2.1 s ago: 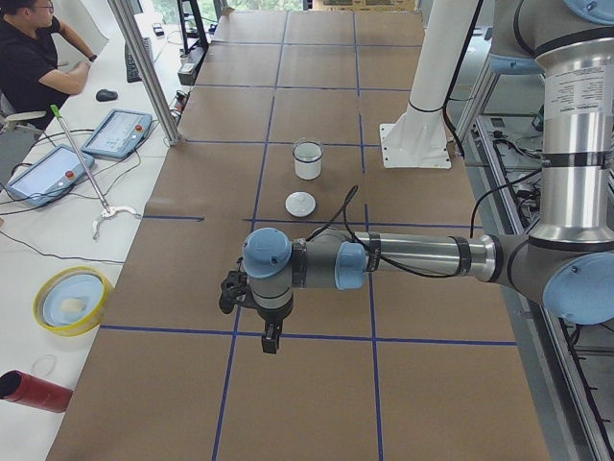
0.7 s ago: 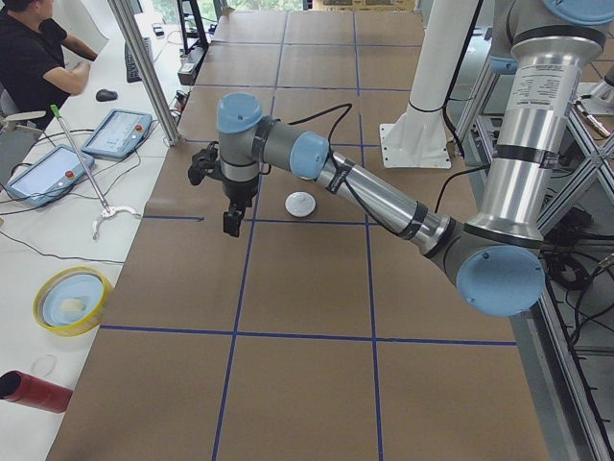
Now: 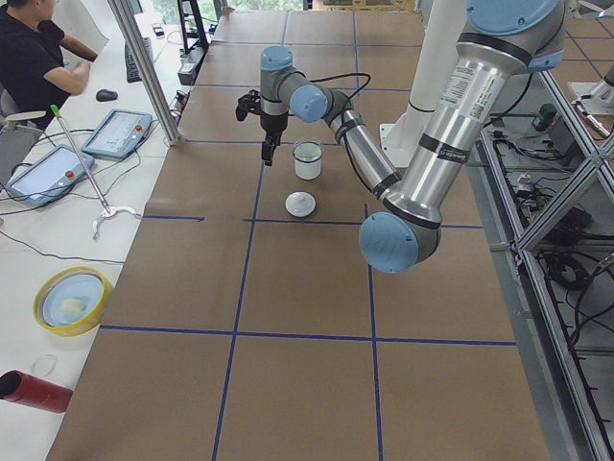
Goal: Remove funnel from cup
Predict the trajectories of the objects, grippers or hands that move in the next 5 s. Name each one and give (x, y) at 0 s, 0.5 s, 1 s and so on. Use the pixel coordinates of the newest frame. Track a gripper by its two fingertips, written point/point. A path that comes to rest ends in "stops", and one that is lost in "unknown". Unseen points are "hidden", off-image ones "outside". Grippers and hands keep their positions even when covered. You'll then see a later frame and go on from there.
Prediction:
clear glass funnel: (308, 151) (308, 151) (308, 151) (308, 151) (308, 150) (308, 149) (309, 148) (302, 142) (285, 131) (269, 119) (247, 129)
robot's left gripper: (268, 166)/(277, 147) (286, 161)/(292, 143) (300, 167)/(303, 151) (303, 166)/(306, 155) (305, 165)/(307, 157) (306, 161)/(307, 160) (306, 159)/(306, 159) (307, 150)/(308, 149) (295, 131)/(295, 130) (273, 123)/(273, 123) (239, 140)/(239, 139)

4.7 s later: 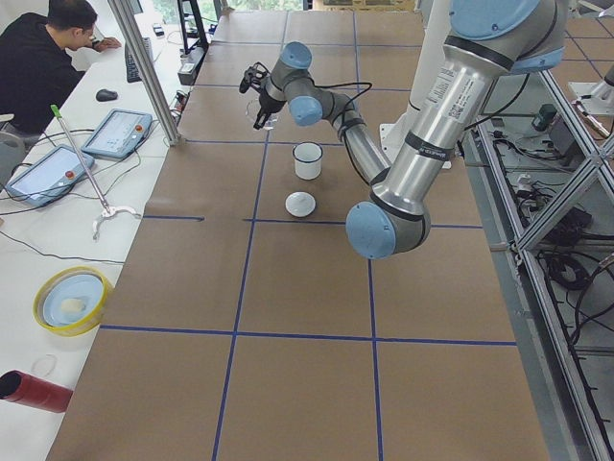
clear glass funnel: (262, 114) (235, 139) (225, 155) (229, 165) (232, 175) (233, 180) (232, 183) (231, 187) (232, 188) (232, 190) (233, 193)
robot's left gripper: (258, 128)/(258, 127) (228, 150)/(229, 149) (226, 173)/(227, 173) (235, 185)/(235, 184) (235, 192)/(235, 191) (233, 195)/(233, 194) (232, 196)/(232, 195) (232, 202)/(236, 188) (233, 199)/(239, 179) (240, 196)/(248, 176) (261, 203)/(270, 182)

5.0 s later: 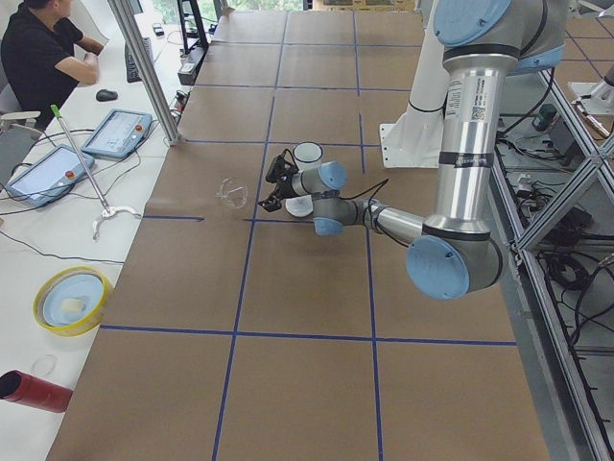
white round lid: (300, 204) (300, 204) (300, 204) (300, 204) (300, 204) (300, 204) (300, 204) (300, 204) (300, 204) (302, 195) (303, 186)
robot's left gripper: (261, 203)/(270, 182) (276, 196)/(284, 175) (282, 191)/(287, 173) (281, 202)/(284, 185) (285, 207)/(289, 189) (291, 208)/(293, 190) (297, 207)/(299, 192) (298, 205)/(300, 192) (298, 206)/(300, 195) (299, 204)/(300, 196) (300, 194)/(301, 187)

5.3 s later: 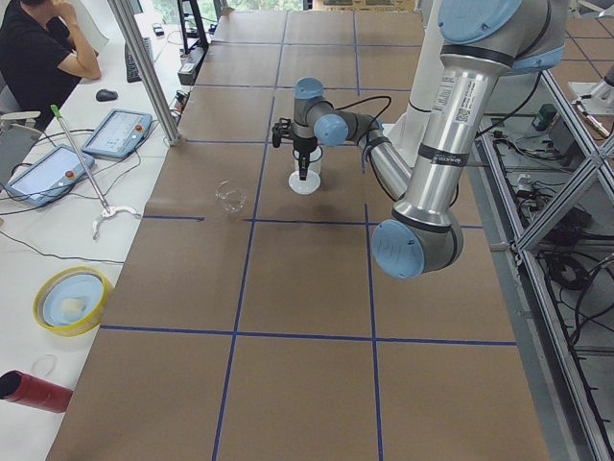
white round lid: (304, 181) (308, 157) (310, 141) (308, 145) stops
robot's left gripper: (303, 180)/(304, 174) (306, 147)/(306, 141) (311, 139)/(311, 132) (306, 145)/(306, 138) (305, 147)/(305, 141) (305, 147)/(305, 141) (306, 147)/(306, 141) (306, 148)/(307, 138) (306, 148)/(306, 132) (296, 142)/(298, 124) (249, 163)/(260, 146)

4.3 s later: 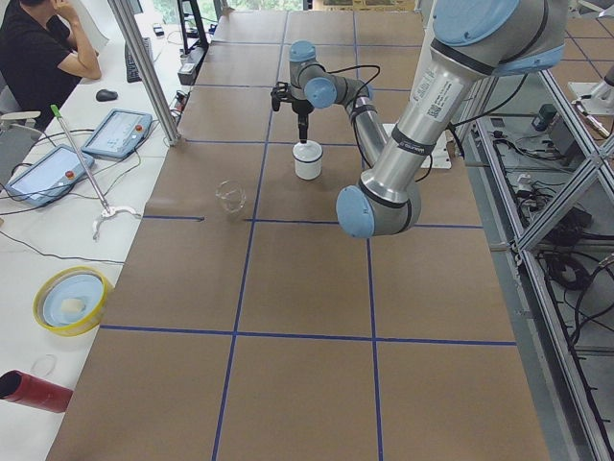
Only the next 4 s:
robot's left gripper: (304, 144)/(304, 127) (271, 147)/(278, 129) (227, 203)/(242, 183) (232, 305)/(248, 276) (252, 343)/(263, 309) (260, 348)/(270, 314) stops

